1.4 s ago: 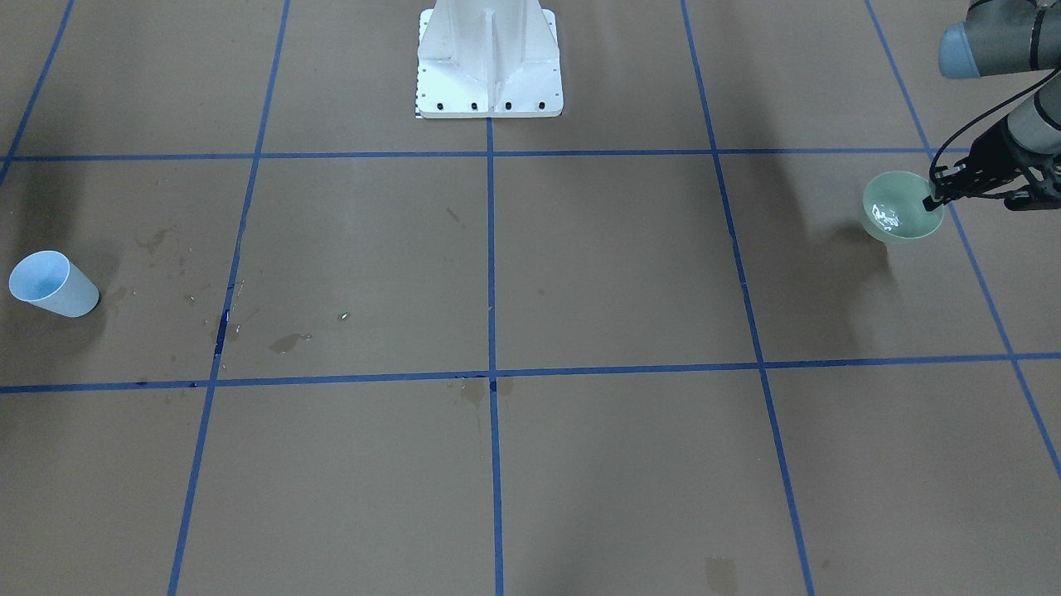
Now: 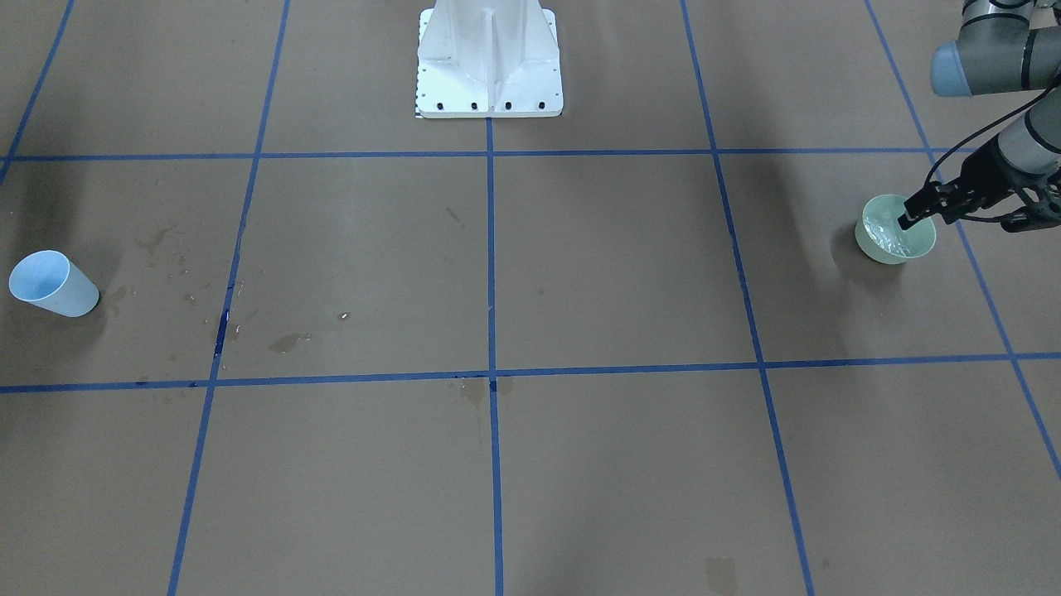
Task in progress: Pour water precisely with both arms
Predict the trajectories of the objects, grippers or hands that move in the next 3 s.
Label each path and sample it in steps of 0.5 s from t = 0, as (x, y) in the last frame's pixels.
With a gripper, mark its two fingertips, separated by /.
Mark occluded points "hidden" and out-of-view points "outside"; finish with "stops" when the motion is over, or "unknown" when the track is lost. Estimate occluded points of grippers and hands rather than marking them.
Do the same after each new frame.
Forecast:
robot's left gripper: (940, 222)/(901, 226) (942, 226)/(894, 228) (986, 248)/(926, 246) outside/(1056, 242) outside outside outside

